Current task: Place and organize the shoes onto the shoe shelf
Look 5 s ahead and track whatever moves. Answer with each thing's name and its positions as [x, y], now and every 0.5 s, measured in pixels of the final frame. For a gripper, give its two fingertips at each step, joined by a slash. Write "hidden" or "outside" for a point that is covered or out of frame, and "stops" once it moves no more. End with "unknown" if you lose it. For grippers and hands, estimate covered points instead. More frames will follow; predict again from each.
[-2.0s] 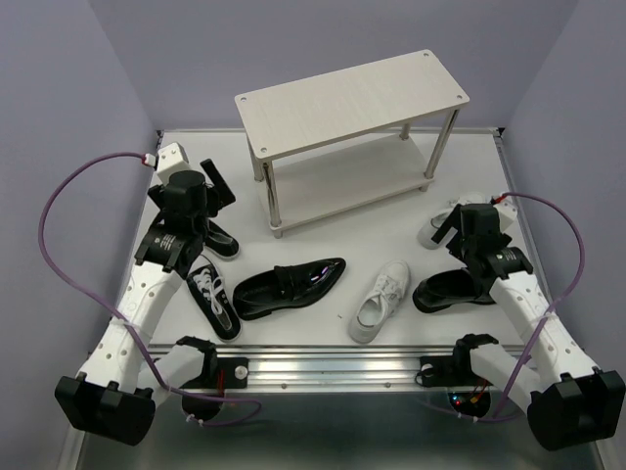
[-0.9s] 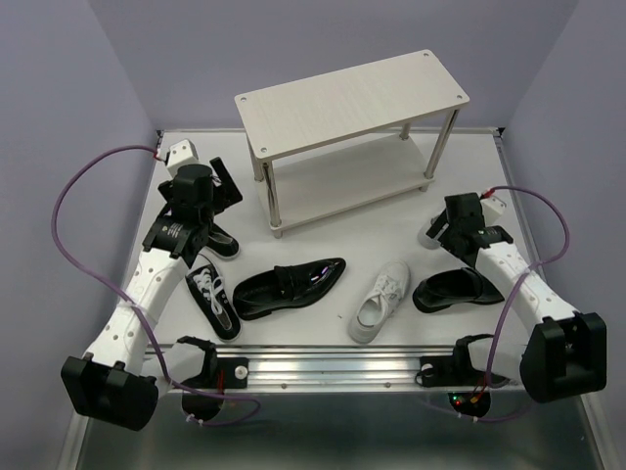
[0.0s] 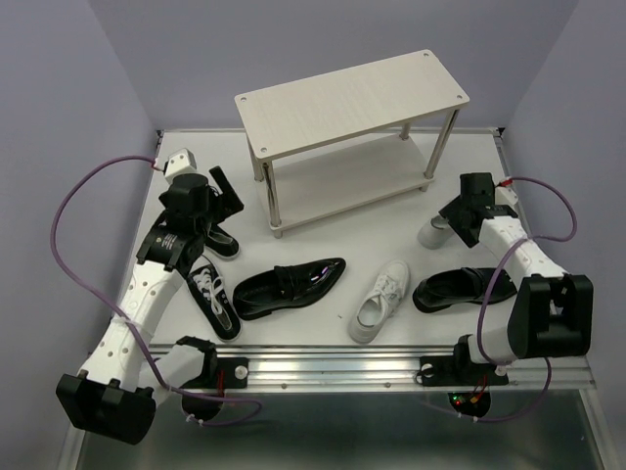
white sneaker: [454, 219] [454, 219] [439, 219] [471, 195] [471, 98] [362, 77] [335, 70] [355, 66] [374, 66] [388, 68] [387, 82]
robot's left gripper: [202, 209]/[234, 194] [200, 211]/[232, 197] [196, 215]/[229, 200] [192, 209]/[226, 196] [185, 207]/[220, 193] [183, 209]/[217, 194] [183, 216]/[217, 200] [184, 217]/[217, 201] [184, 221]/[217, 204] stops
robot's right gripper: [448, 217]/[464, 236] [438, 226]/[450, 238] [451, 236]/[451, 237] [482, 225]/[482, 226] [492, 127]/[492, 127] [385, 89]/[386, 89] [359, 92]/[360, 93] [382, 86]/[382, 86] [402, 84]/[402, 84] [416, 85]/[416, 85] [405, 74]/[426, 75]

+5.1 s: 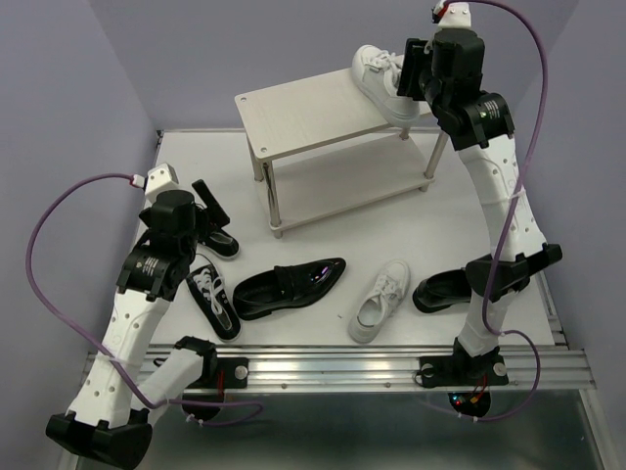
white sneaker: [379, 302] [379, 302] [379, 302] [379, 302] [379, 299] [376, 289] [372, 279] [371, 277] [375, 255] [389, 216] [441, 132]
robot's right gripper: [403, 73]/[428, 73] [420, 84]/[460, 87] [405, 236]/[436, 242] [390, 286]/[417, 293] [377, 311]/[400, 314] [386, 291]/[387, 290] [370, 279]/[402, 270] [370, 296]/[396, 296] [389, 286]/[389, 286] [409, 248]/[409, 248] [461, 172]/[462, 172]

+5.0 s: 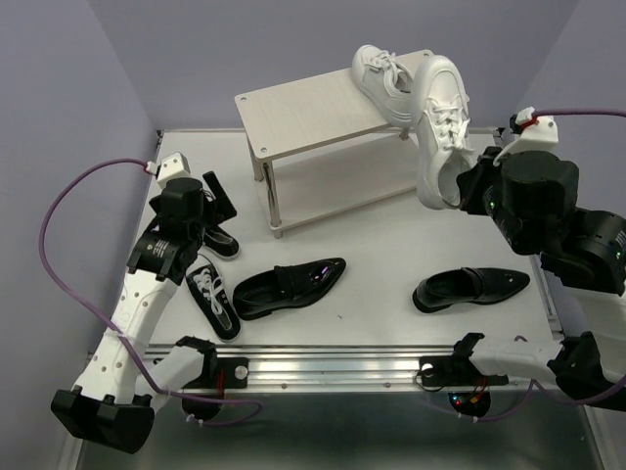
white sneaker: [441, 132] [414, 81] [428, 39] [460, 31] [455, 40] [441, 52] [434, 63] [429, 78] stops
robot's left gripper: [192, 215]/[226, 200] [194, 215]/[227, 201] [195, 217]/[228, 203] [194, 218]/[227, 204] [195, 223]/[228, 209] [196, 224]/[228, 210] [196, 225]/[229, 211] [197, 225]/[229, 211] [198, 225]/[231, 211] [203, 227]/[235, 215] [206, 233]/[238, 221]
robot's right gripper: [462, 172]/[462, 172] [456, 88]/[456, 88] [457, 65]/[457, 65] [497, 60]/[498, 60] [474, 75]/[474, 75] [459, 83]/[459, 83] [448, 85]/[458, 87] [439, 70]/[462, 75] [475, 82]/[509, 90] [433, 223]/[460, 233] [425, 269]/[449, 287]

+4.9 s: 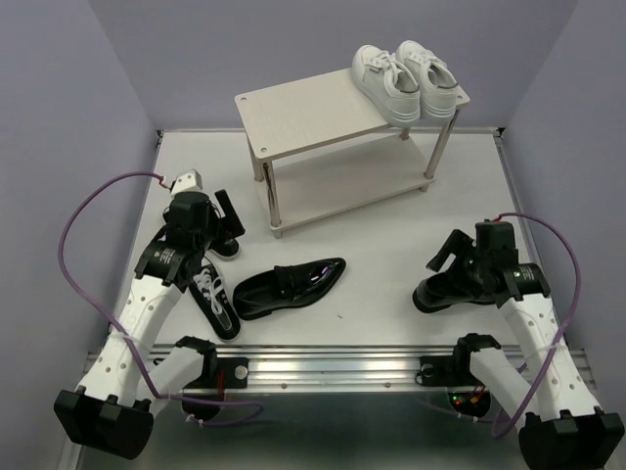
glossy black loafer: [469, 288] [457, 282] [397, 259] [365, 264] [367, 264] [368, 264] [368, 264] [368, 264] [373, 261] [390, 233] [405, 198]
robot's right gripper: [427, 265]/[452, 282] [422, 273]/[434, 282] [371, 284]/[371, 284] [355, 289]/[370, 286] [368, 282]/[394, 284] [378, 289]/[400, 297] [376, 281]/[398, 290] [387, 286]/[405, 294] [395, 288]/[395, 289] [421, 259]/[422, 259] [434, 220]/[435, 220]

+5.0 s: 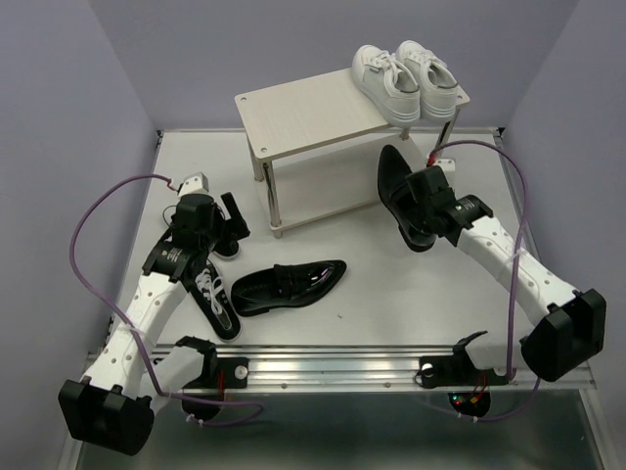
glossy black loafer: [405, 198] [397, 170] [397, 163] [401, 165] [402, 158] stops
glossy black loafer: [287, 287] [287, 287] [287, 287] [287, 287] [287, 287] [287, 287] [287, 287] [287, 287] [287, 287] [287, 287] [306, 282]
robot's left gripper: [212, 234]/[244, 223] [211, 233]/[242, 222] [209, 233]/[241, 222] [208, 235]/[240, 223] [208, 236]/[239, 224] [207, 237]/[239, 225] [206, 237]/[238, 224] [206, 237]/[237, 225] [233, 256]/[264, 251] [268, 286]/[296, 278] [305, 279]/[305, 279]
robot's right gripper: [434, 220]/[434, 220] [423, 182]/[424, 182] [428, 182]/[428, 182] [437, 186]/[438, 186] [435, 176]/[436, 176] [425, 171]/[436, 172] [425, 156]/[441, 160] [426, 174]/[445, 179] [424, 197]/[455, 206] [429, 210]/[460, 221] [428, 212]/[459, 223]

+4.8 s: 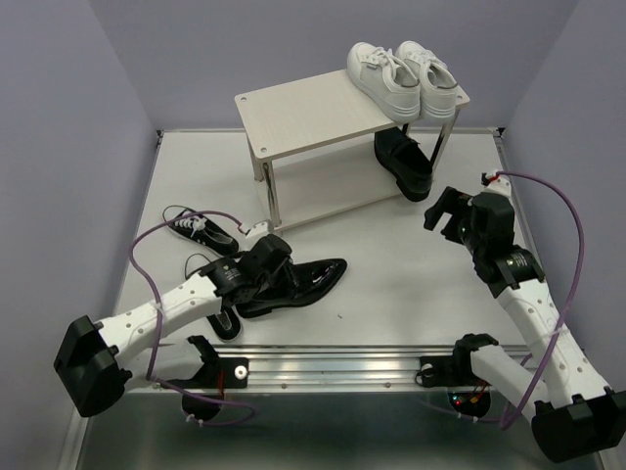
glossy black loafer: [289, 287] [331, 275] [363, 271] [379, 271] [379, 271] [371, 275] [352, 284] [354, 292] [357, 292] [357, 292] [367, 278]
robot's left gripper: [286, 283]/[297, 280] [328, 274]/[328, 274] [375, 258]/[378, 257] [375, 253]/[395, 252] [296, 233]/[318, 229] [274, 236]/[297, 231] [271, 237]/[293, 231] [262, 233]/[284, 226] [257, 231]/[279, 224] stops
robot's right gripper: [427, 211]/[459, 222] [429, 215]/[461, 225] [427, 220]/[459, 230] [423, 232]/[453, 245] [402, 259]/[427, 274] [357, 287]/[387, 296] [373, 292]/[373, 292] [384, 295]/[385, 295] [367, 289]/[395, 282] [372, 301]/[399, 300] [395, 304]/[395, 304]

